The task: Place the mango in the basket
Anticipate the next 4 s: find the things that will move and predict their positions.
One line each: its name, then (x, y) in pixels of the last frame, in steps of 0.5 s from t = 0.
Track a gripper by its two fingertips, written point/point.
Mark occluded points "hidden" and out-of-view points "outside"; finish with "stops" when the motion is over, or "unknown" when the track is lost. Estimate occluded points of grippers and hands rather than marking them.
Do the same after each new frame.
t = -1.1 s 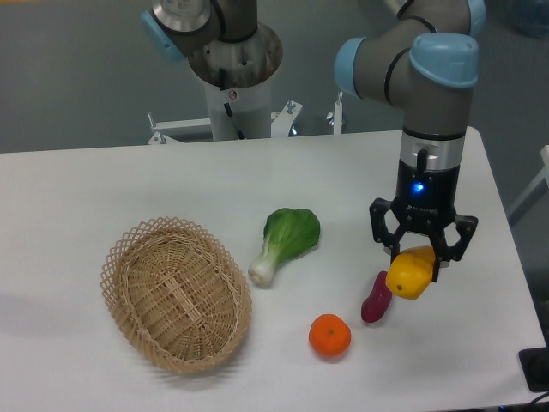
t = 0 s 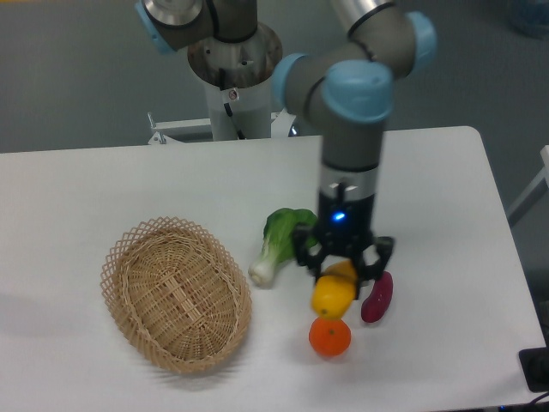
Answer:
yellow mango: (335, 289) (245, 311) (184, 310) (174, 309) (175, 312) stops
gripper: (354, 293)/(326, 287) (265, 316)/(240, 312) (201, 310)/(179, 305) (186, 312)/(165, 306) (190, 315)/(159, 305) (210, 317)/(167, 303) (273, 321)/(221, 315) (372, 297)/(313, 297) (423, 262)/(367, 248)

